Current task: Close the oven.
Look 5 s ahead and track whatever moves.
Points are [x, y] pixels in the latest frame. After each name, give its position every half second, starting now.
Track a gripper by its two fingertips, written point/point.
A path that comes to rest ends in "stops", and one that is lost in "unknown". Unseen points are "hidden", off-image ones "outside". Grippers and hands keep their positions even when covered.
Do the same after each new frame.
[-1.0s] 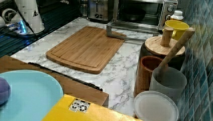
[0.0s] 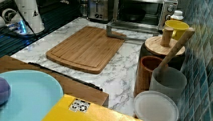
robot gripper: outside outside [125, 24]/[130, 25] [124, 32]/[128, 32] [127, 29]/[131, 30] [127, 32]/[130, 33] [126, 34]/[129, 35] [124, 36]/[127, 37] [122, 38]/[125, 39] outside outside

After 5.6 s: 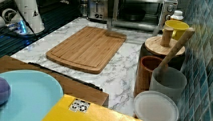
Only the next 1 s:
glass toaster oven door: [133, 27] [133, 29] [133, 31]

